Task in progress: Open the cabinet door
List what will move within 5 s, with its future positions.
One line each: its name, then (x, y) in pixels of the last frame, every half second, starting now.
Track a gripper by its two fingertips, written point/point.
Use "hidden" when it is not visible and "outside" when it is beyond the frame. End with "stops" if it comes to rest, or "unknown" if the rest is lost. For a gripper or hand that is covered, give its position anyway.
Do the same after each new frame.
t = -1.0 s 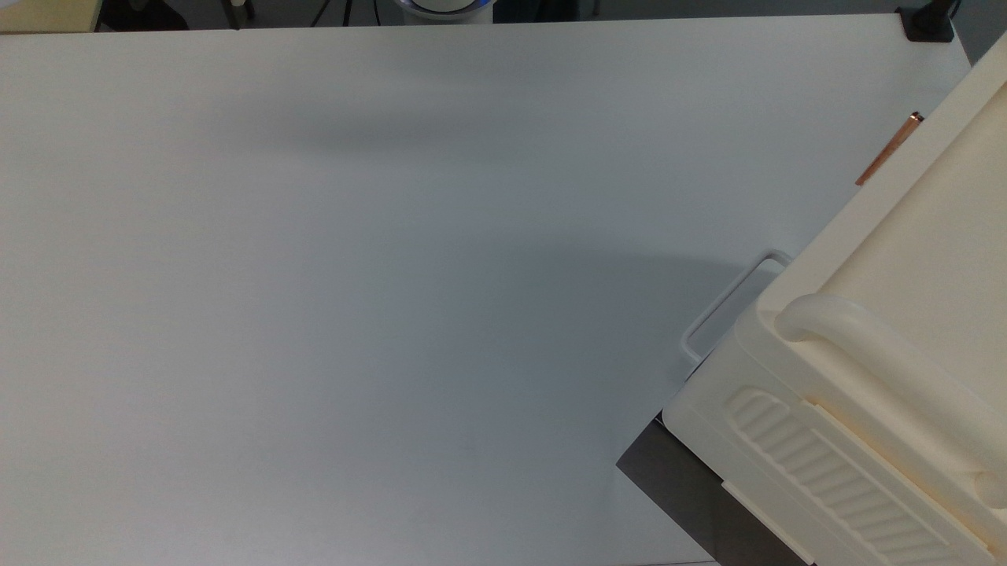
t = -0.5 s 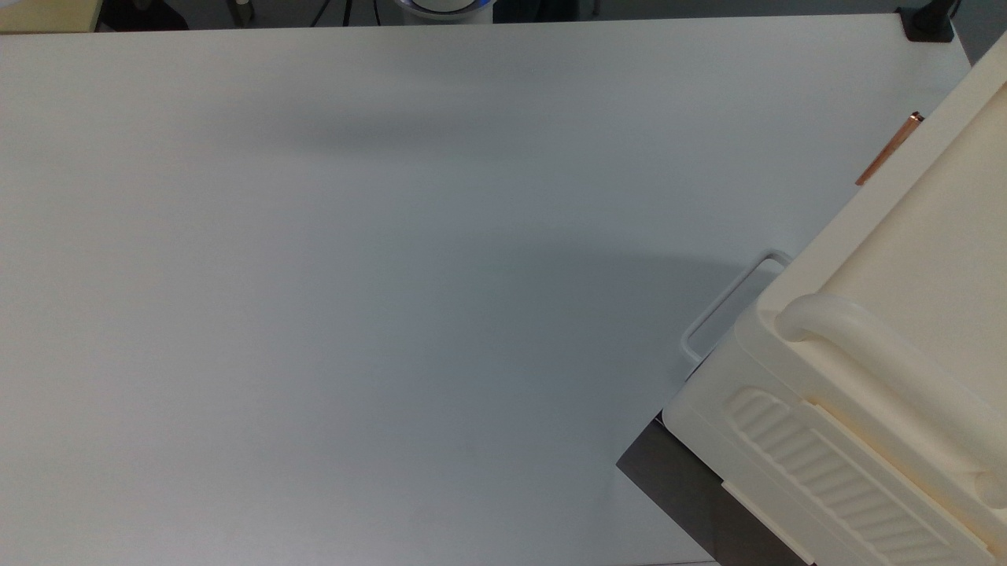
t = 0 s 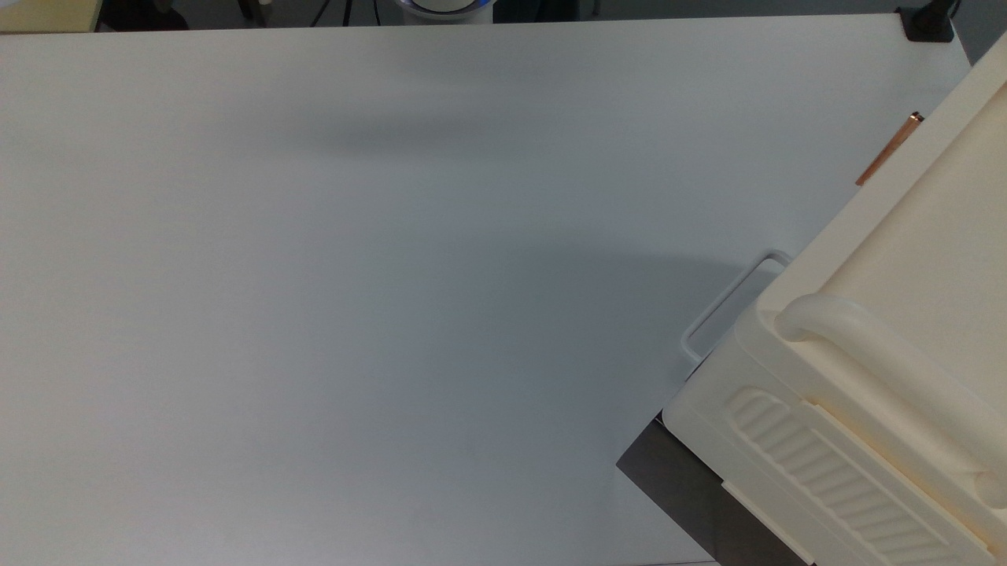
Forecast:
gripper: (170, 19)/(261, 33) (180, 21)/(271, 34) (195, 27)/(286, 37) (200, 39)/(290, 48) (245, 92)/(335, 72) (508, 103)/(585, 59) (660, 99)/(726, 55) (770, 115)/(837, 72) (808, 150)/(874, 111) (824, 157)/(870, 129) (856, 141)/(894, 115)

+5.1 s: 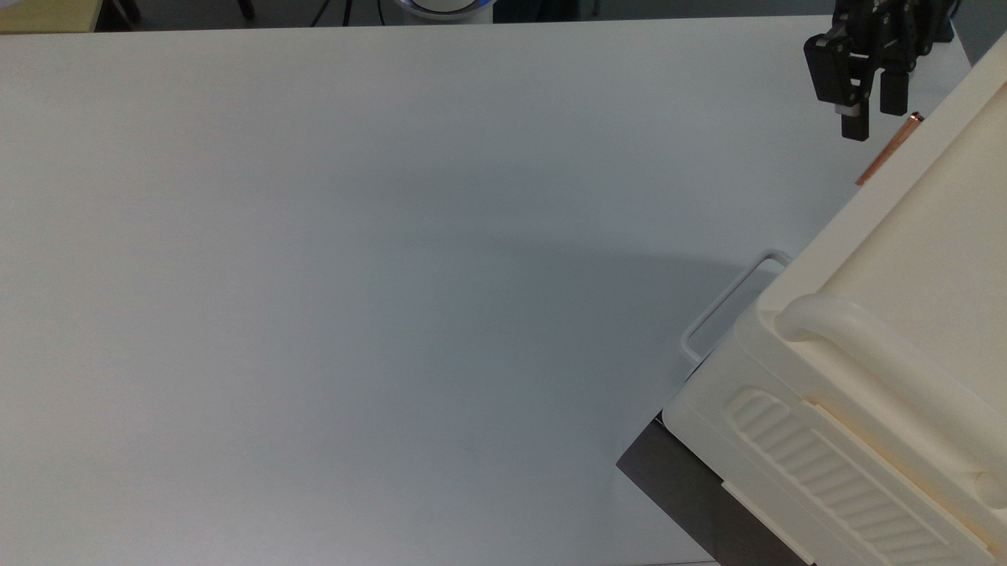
cream cabinet door with copper handle: (831, 231) (831, 231) (831, 231) (831, 231) (830, 231) (819, 225) (775, 207) (734, 199) (700, 199) (683, 202) (677, 204)
gripper: (861, 139)/(896, 115) (878, 137)/(908, 116) (889, 142)/(910, 128) (892, 145)/(906, 137) (894, 144)/(904, 139) (882, 138)/(893, 133) (764, 88)/(787, 78) (539, 34)/(626, 15) (368, 6)/(463, 12) (263, 6)/(354, 23) (252, 5)/(343, 22)

